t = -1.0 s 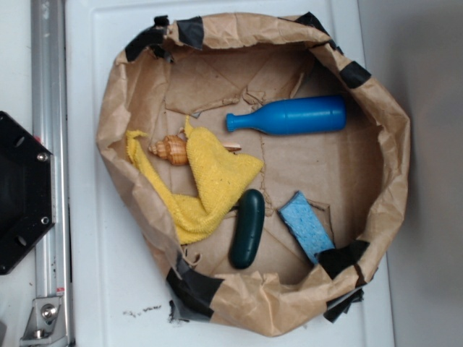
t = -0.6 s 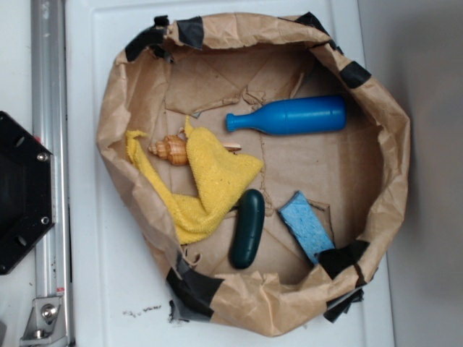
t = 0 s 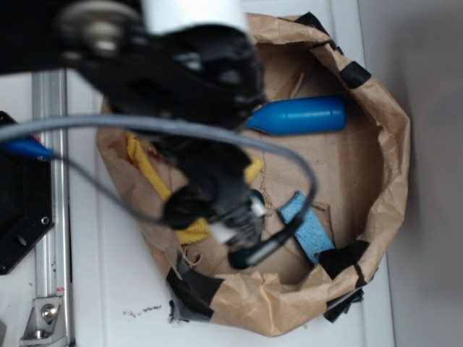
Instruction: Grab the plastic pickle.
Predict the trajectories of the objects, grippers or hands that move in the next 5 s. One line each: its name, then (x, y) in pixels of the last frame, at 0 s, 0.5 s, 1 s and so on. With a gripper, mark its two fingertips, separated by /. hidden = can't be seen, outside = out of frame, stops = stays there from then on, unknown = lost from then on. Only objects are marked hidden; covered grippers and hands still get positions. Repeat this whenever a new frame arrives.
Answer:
yellow cloth: (200, 182) (201, 183) (201, 185) (202, 187) (204, 187) (206, 187) (209, 187) (211, 187) stops
robot's right gripper: (182, 123)/(238, 191) (224, 162)/(285, 202) (223, 205)/(273, 244) (245, 207)/(297, 248) (268, 201)/(327, 243) (257, 225)/(311, 262) (266, 214)/(303, 269) (275, 211)/(306, 253) (271, 222)/(284, 241) (249, 197)/(263, 213) (235, 207)/(273, 235)

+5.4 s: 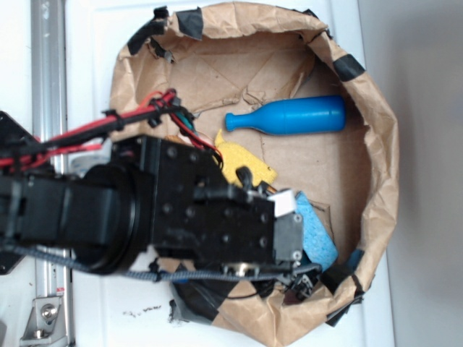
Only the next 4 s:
dark green plastic pickle: hidden hidden (273, 250) (277, 252) (282, 254) (283, 255) (284, 257) hidden hidden
light blue sponge: (310, 231) (317, 228) (317, 230) (316, 231) (316, 231) hidden hidden hidden (321, 228)
robot's right gripper: (235, 220)/(289, 254) (253, 218)/(307, 253) (282, 193)/(320, 252) (332, 198)/(328, 269) (306, 153)/(285, 215) (291, 193)/(267, 253) (285, 217)/(261, 273) (294, 223)/(278, 261) (283, 217)/(273, 256)

